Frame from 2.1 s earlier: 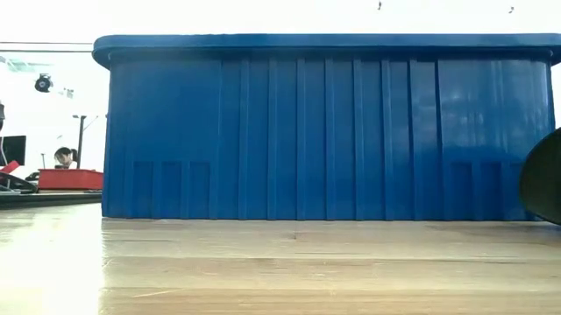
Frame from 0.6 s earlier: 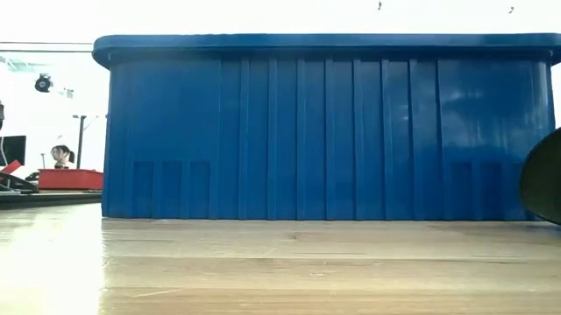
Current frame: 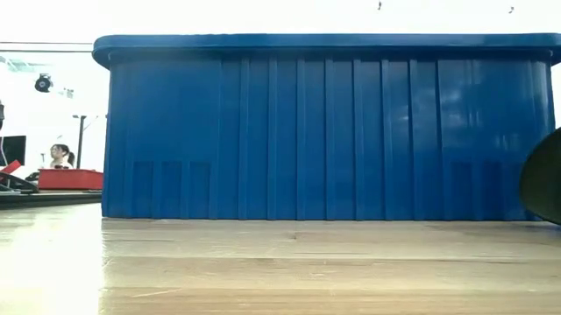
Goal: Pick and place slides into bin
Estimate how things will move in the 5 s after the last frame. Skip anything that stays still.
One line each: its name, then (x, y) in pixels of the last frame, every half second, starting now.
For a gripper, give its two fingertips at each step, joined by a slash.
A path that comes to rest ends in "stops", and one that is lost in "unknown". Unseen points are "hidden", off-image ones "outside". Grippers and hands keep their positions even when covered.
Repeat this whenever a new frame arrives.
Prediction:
black slide sandal: hidden hidden hidden hidden hidden (559, 98) hidden hidden hidden (370, 5) (379, 33)

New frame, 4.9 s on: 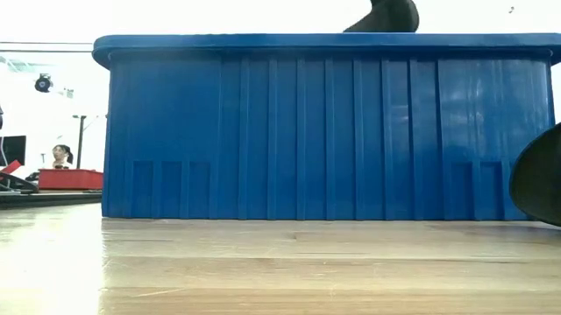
black slide sandal: (379, 28) (379, 54) hidden hidden hidden hidden hidden hidden hidden hidden hidden
right gripper: (375, 14)/(386, 16) (370, 58)/(382, 60) (361, 91)/(373, 93) outside outside outside outside outside outside outside outside

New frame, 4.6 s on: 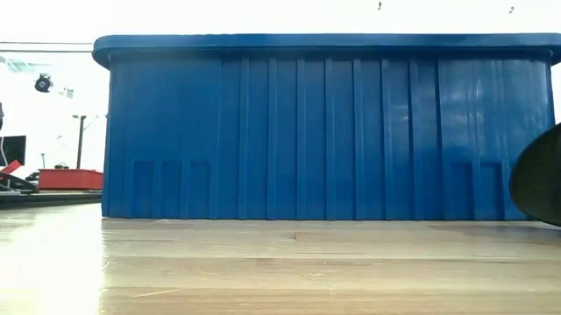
black slide sandal: (543, 178) (543, 178) (546, 181) (553, 190) (558, 196) hidden (554, 9) hidden (427, 17) (412, 37) hidden

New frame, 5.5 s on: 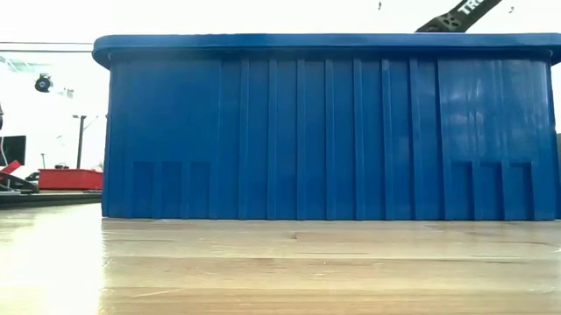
right gripper: outside outside (356, 79)/(361, 94) (331, 32)/(331, 49) (323, 0)/(319, 3) outside outside (465, 5)/(464, 8) (456, 3)/(455, 6) (455, 6)/(453, 10) (454, 6)/(452, 10)

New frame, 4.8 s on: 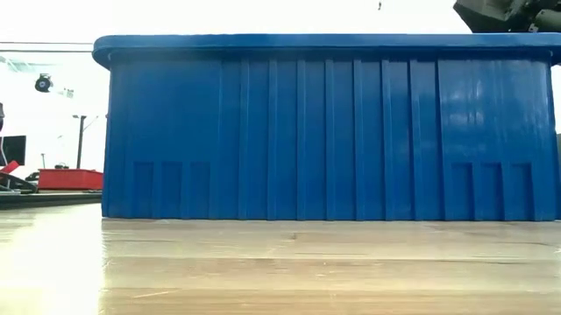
left gripper: outside outside outside (124, 0)/(126, 1) (134, 25)/(137, 28) (128, 18)/(131, 21) (130, 34)/(133, 37) (135, 32)/(138, 34) stops
right gripper: (456, 4)/(453, 8) (452, 9)/(449, 13) (448, 14)/(445, 17) (443, 13)/(441, 18) (440, 22)/(437, 26) (446, 18)/(443, 23) (446, 18)/(443, 23) (446, 18)/(443, 24) (449, 11)/(446, 16) (451, 6)/(448, 10) (451, 5)/(448, 10)

